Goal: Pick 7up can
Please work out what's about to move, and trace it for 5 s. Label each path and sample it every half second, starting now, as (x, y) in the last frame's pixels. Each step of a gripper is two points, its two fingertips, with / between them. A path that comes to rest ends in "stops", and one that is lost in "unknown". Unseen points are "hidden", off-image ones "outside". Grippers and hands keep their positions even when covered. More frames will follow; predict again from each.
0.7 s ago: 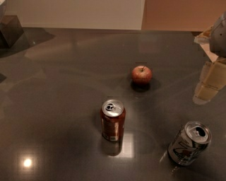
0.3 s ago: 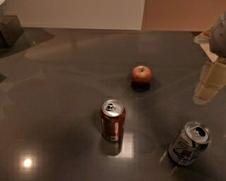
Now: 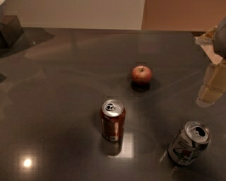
silver 7up can: (190, 143) (190, 143) (190, 143) (190, 143) (190, 143) (190, 144) (190, 144) (191, 142) (193, 133) (195, 118) (195, 92)
robot gripper: (196, 42)/(202, 105) (198, 53)/(213, 122) (194, 70)/(219, 144) (188, 86)/(221, 166) (181, 99)/(218, 180) (180, 111)/(206, 170) (179, 124)/(194, 159) (180, 123)/(193, 155) (183, 115)/(195, 146) (184, 98)/(196, 130) (185, 71)/(195, 104)

